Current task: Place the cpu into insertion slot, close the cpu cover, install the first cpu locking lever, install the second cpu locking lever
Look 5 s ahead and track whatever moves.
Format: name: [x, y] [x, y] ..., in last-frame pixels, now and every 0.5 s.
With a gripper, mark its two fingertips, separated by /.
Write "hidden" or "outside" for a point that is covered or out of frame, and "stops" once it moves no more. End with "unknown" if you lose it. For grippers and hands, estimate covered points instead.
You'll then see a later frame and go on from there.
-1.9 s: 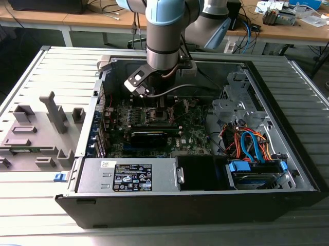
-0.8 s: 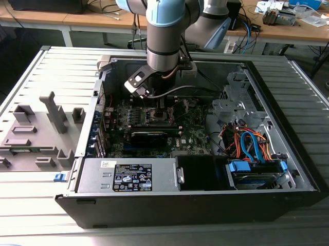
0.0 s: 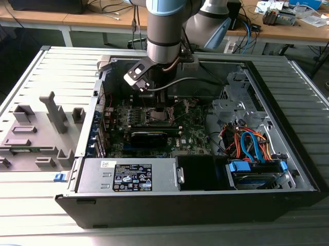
gripper: [159, 110]/[159, 110] [160, 108]/[159, 108] [160, 107]/[160, 107] [160, 106]/[160, 106] [160, 102]/[160, 102] [160, 100]/[160, 100] [160, 98]/[160, 98] [160, 98]/[160, 97] [160, 98]/[160, 97] [163, 98]/[163, 98] [168, 98]/[168, 98]

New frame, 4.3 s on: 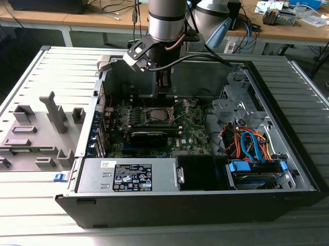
gripper: [161, 98]/[161, 98] [166, 98]/[166, 98] [173, 99]/[173, 99] [179, 99]/[179, 99] [187, 101]/[187, 101] [193, 102]/[193, 102] [196, 103]/[196, 103] [195, 105]/[195, 105] [194, 106]/[194, 106] stops

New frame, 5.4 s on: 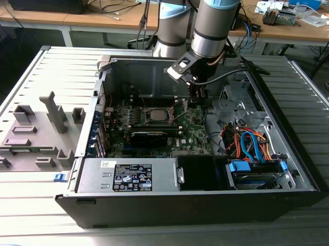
metal CPU socket cover: [179, 109] [177, 108] [176, 107] [174, 107] [173, 107] [169, 108] [166, 109] [163, 110] [160, 112] stops
gripper: [190, 106]/[190, 106] [186, 106]/[186, 106] [184, 106]/[184, 106] [181, 106]/[181, 106] [179, 107]/[179, 106] [176, 107]/[176, 107] [175, 107]/[175, 107] [165, 111]/[165, 111] [156, 112]/[156, 112] [153, 114]/[153, 114] [153, 115]/[153, 114]

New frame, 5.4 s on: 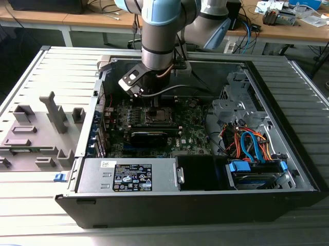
gripper: [153, 114]/[153, 114] [154, 113]/[154, 113] [158, 113]/[158, 113] [159, 111]/[159, 111] [159, 109]/[159, 109] stops

